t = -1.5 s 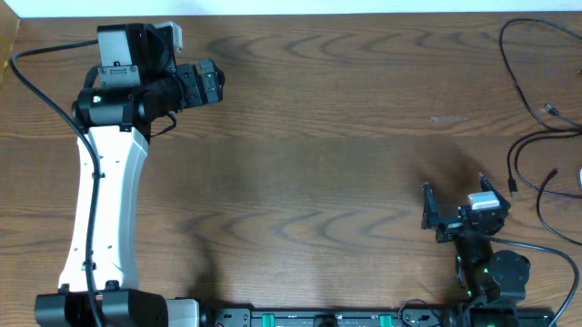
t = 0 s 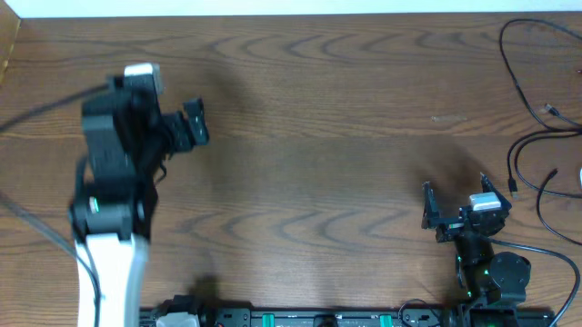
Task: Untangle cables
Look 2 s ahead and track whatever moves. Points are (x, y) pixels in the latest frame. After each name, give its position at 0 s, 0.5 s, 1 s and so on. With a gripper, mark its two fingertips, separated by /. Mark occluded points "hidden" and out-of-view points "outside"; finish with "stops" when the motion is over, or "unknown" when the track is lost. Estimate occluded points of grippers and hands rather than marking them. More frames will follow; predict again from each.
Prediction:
robot's left gripper: (148, 107)/(200, 103) (145, 164)/(197, 160) (157, 185)/(205, 183) stops

